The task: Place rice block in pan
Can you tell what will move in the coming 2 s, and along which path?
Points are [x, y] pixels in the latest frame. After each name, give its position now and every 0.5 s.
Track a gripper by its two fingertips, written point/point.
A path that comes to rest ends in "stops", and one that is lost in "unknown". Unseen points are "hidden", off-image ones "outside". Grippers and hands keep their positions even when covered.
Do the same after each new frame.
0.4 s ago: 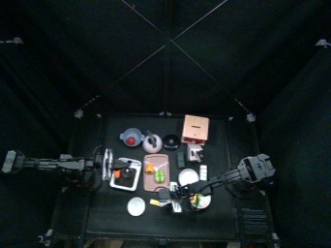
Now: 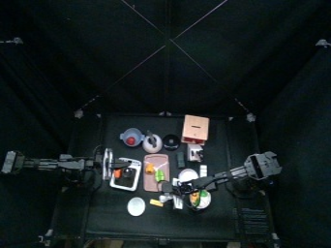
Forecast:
right gripper: [174, 209]/[160, 201] [180, 192]/[169, 185] [183, 189]/[174, 184] [187, 188]/[179, 183] [188, 189]/[182, 182]

